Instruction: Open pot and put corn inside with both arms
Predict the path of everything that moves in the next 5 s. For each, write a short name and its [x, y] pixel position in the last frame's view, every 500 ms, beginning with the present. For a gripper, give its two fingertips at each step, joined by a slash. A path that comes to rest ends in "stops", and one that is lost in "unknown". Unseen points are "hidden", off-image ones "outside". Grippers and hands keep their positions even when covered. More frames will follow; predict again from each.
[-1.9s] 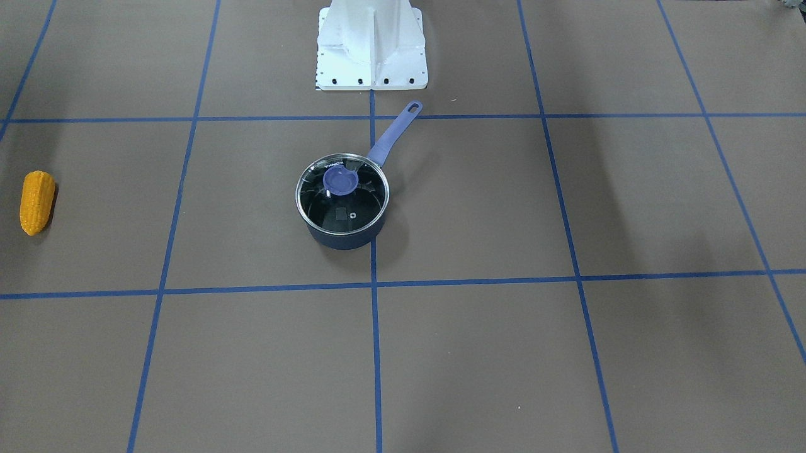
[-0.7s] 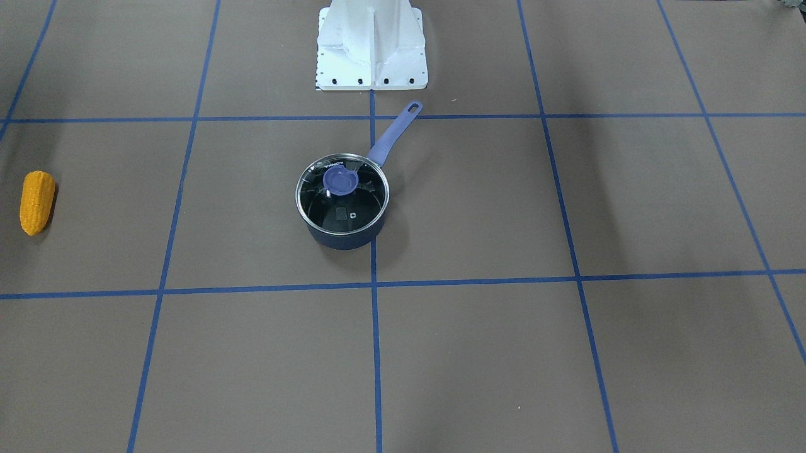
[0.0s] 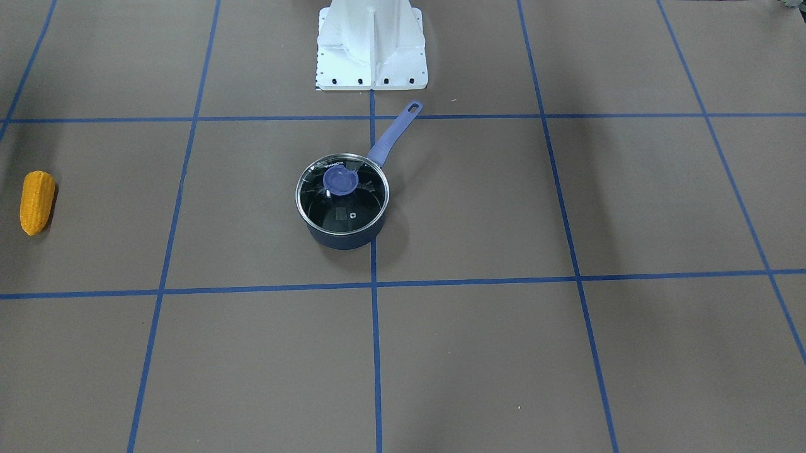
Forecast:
glass lid with blue knob: [343, 193] [343, 193] [343, 193] [343, 193] [343, 193] [343, 193] [343, 193] [343, 193] [342, 193] [341, 192] [349, 174]
robot's left gripper: outside outside/[781, 171] [701, 219]/[652, 195] [535, 218]/[484, 202] [415, 195]/[361, 188] [366, 192]/[314, 191] [361, 188]/[312, 187] [364, 187]/[316, 186] [359, 189]/[323, 188] [355, 184]/[322, 183] [365, 166]/[330, 163]

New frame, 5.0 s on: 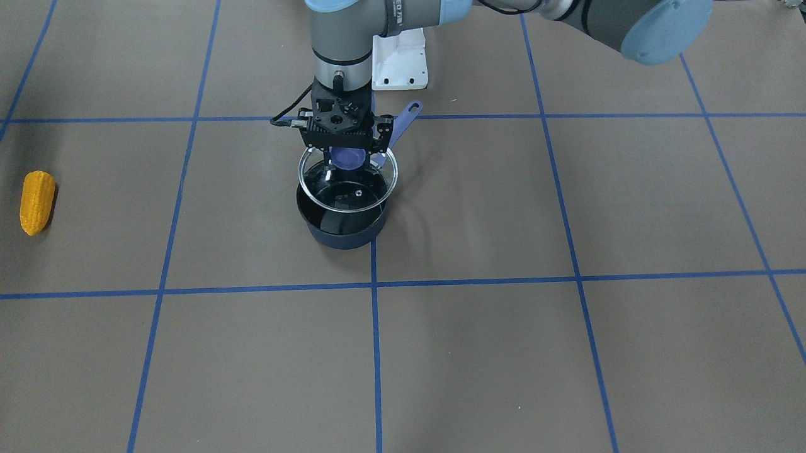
glass lid with blue knob: [349, 174] [449, 171] [549, 169] [622, 169] [632, 174] [642, 179] [645, 183] [644, 186] stops
robot's left gripper: [367, 165]/[331, 162] [463, 167]/[428, 159] [586, 170]/[550, 159] [649, 165]/[616, 152] [659, 159]/[629, 147] [666, 180]/[639, 168] [666, 188]/[638, 176] [672, 194]/[632, 177] [699, 191]/[657, 173] outside/[771, 166] outside

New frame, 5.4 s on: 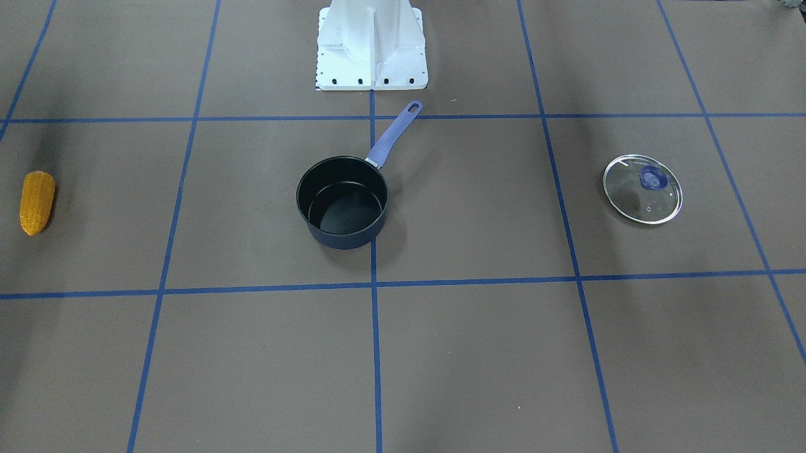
yellow corn cob: [38, 203] [38, 203] [38, 203] [36, 204] [55, 216] [114, 235] [197, 246] [251, 237] [297, 222] [342, 207] [347, 205]
robot's right gripper: outside [43, 200]/outside [58, 191]/[12, 200] [61, 195]/[25, 202] [70, 203]/[51, 208] [130, 232]/[112, 239] [215, 239]/[198, 246] [294, 215]/[277, 221] [351, 189]/[335, 196] [363, 184]/[342, 192] [361, 185]/[318, 198]

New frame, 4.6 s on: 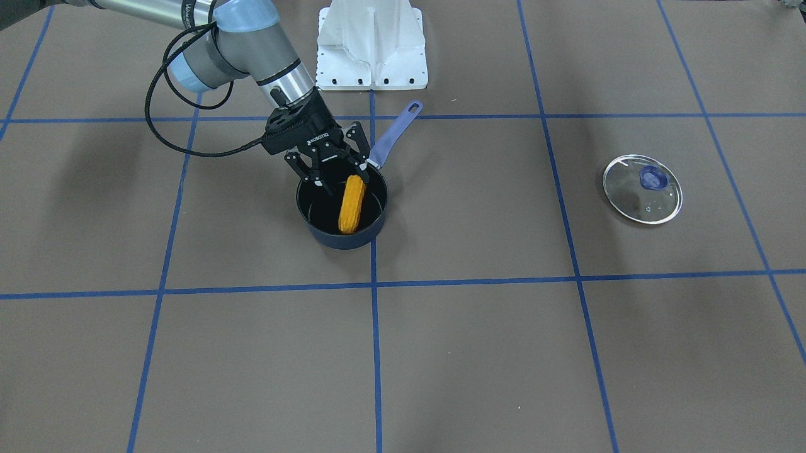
robot's right gripper: [365, 183]/[337, 193] [350, 191]/[307, 202] [243, 226]/[192, 233] [86, 240]/[21, 252] outside outside outside stops

